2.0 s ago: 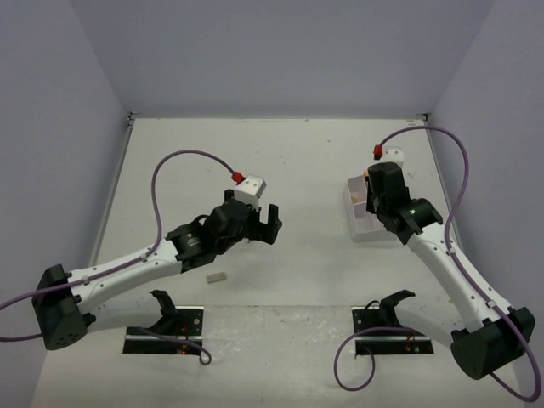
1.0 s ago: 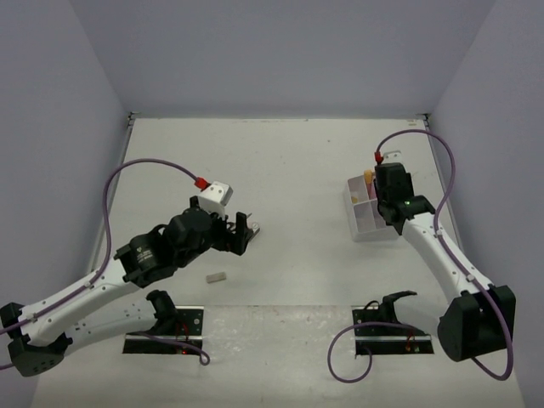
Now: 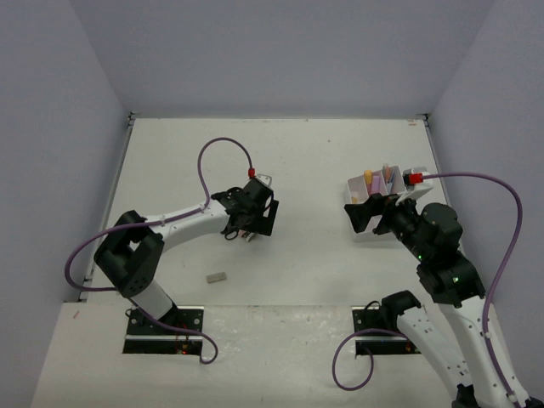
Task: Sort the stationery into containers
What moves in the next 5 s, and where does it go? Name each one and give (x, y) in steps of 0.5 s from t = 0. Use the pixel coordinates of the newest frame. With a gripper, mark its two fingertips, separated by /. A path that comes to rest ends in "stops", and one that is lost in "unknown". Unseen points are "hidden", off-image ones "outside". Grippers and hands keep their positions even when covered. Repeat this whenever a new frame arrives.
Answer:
small pink and white stapler: (252, 233) (252, 233) (252, 233) (253, 233) hidden (302, 238) (306, 239) (315, 235) (328, 227) hidden hidden
robot's left gripper: (241, 223)/(267, 230) (245, 228)/(268, 237) (243, 231)/(263, 239) (254, 235)/(261, 238) (295, 239)/(301, 245) (304, 236)/(309, 244) (312, 238)/(316, 246) (306, 227)/(320, 251) (274, 214)/(302, 233) (236, 216)/(269, 227) (214, 226)/(247, 237)
robot's right gripper: (347, 204)/(375, 199) (340, 211)/(366, 203) (338, 213)/(364, 203) (335, 215)/(359, 207) (321, 219)/(338, 216) (311, 235)/(323, 232) (307, 241)/(316, 239) (310, 239)/(316, 238) (350, 209)/(358, 209) (375, 205)/(384, 204) (376, 208)/(385, 206)

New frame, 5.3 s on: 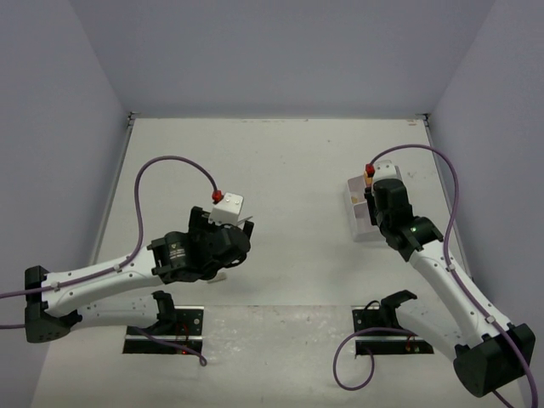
robot's left gripper: (206, 227)/(240, 237) (206, 229)/(239, 238) (208, 231)/(240, 240) (208, 231)/(240, 241) (207, 247)/(240, 247) (193, 270)/(221, 256) (201, 276)/(230, 268) (209, 275)/(230, 269) (210, 276)/(229, 271) (212, 277)/(227, 273) (216, 270)/(231, 266)
robot's right gripper: (378, 208)/(387, 206) (379, 209)/(388, 207) (376, 209)/(385, 208) (370, 210)/(390, 207) (358, 202)/(392, 198) (350, 201)/(383, 199) (350, 201)/(383, 199) (353, 200)/(386, 199) (355, 199)/(388, 197) (355, 200)/(388, 198) (326, 214)/(352, 206)

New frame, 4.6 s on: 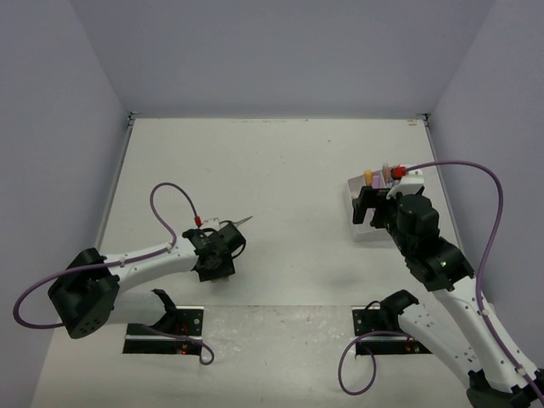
grey rectangular eraser: (218, 278) (224, 269) (248, 240) (270, 228) (276, 226) (276, 226) hidden hidden hidden hidden hidden
robot's left gripper: (212, 277)/(227, 273) (217, 268)/(232, 263) (238, 242)/(252, 235) (263, 230)/(276, 221) (272, 228)/(284, 219) (262, 229)/(287, 212) (219, 200)/(250, 192) (193, 219)/(226, 220) stops
robot's right gripper: (354, 200)/(387, 198) (317, 221)/(340, 211) (286, 246)/(295, 236) (274, 237)/(284, 234) (274, 226)/(280, 225) (287, 222)/(288, 221) (359, 182)/(361, 183) (365, 186)/(367, 186) (362, 190)/(364, 190) stops

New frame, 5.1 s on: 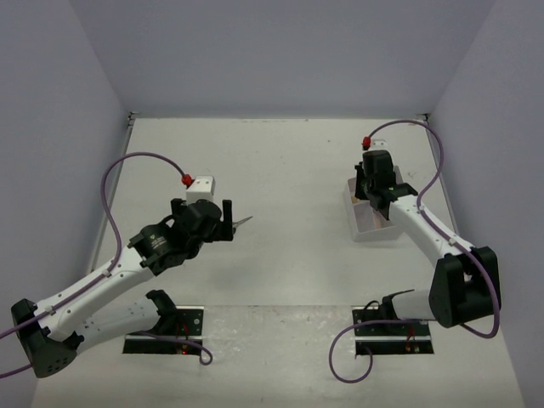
black-handled scissors: (233, 226) (233, 226) (233, 226) (233, 226) (233, 226) (233, 227) (237, 229) (259, 229) (284, 236) (299, 251) (302, 255)
robot's left gripper: (196, 221)/(228, 222) (197, 222)/(230, 223) (201, 237)/(228, 226) (209, 239)/(228, 228) (213, 239)/(228, 231) (215, 241)/(225, 235) (222, 237)/(222, 237) (239, 229)/(239, 229) (269, 228)/(269, 228) (286, 238)/(286, 238) (291, 240)/(291, 240)
robot's right gripper: (361, 188)/(363, 188) (353, 184)/(368, 185) (343, 174)/(361, 173) (337, 180)/(354, 178) (328, 182)/(356, 178) (328, 185)/(355, 180) (318, 193)/(340, 182) (296, 214)/(306, 199) (292, 235)/(302, 225) (298, 244)/(303, 239) (292, 252)/(293, 251)

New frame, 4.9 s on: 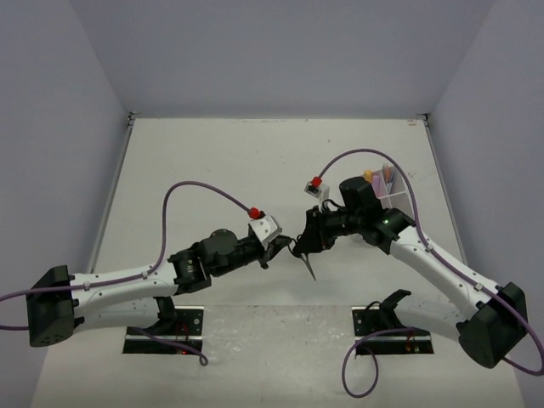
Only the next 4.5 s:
black-handled scissors: (302, 256) (301, 252) hidden hidden (358, 218) stops
robot's left gripper: (291, 239)/(291, 239) (262, 210)/(288, 231) (220, 208)/(253, 216) (214, 220)/(246, 231) (214, 221)/(247, 231) (208, 222)/(241, 229) (180, 209)/(213, 202) (153, 201)/(186, 190) (142, 214)/(176, 203) (142, 213)/(176, 202)
robot's right gripper: (294, 250)/(296, 248) (294, 243)/(295, 242) (363, 199)/(363, 199) (371, 189)/(372, 189) (365, 192)/(371, 192) (352, 192)/(383, 192) (384, 192)/(419, 195) (417, 220)/(455, 224) stops

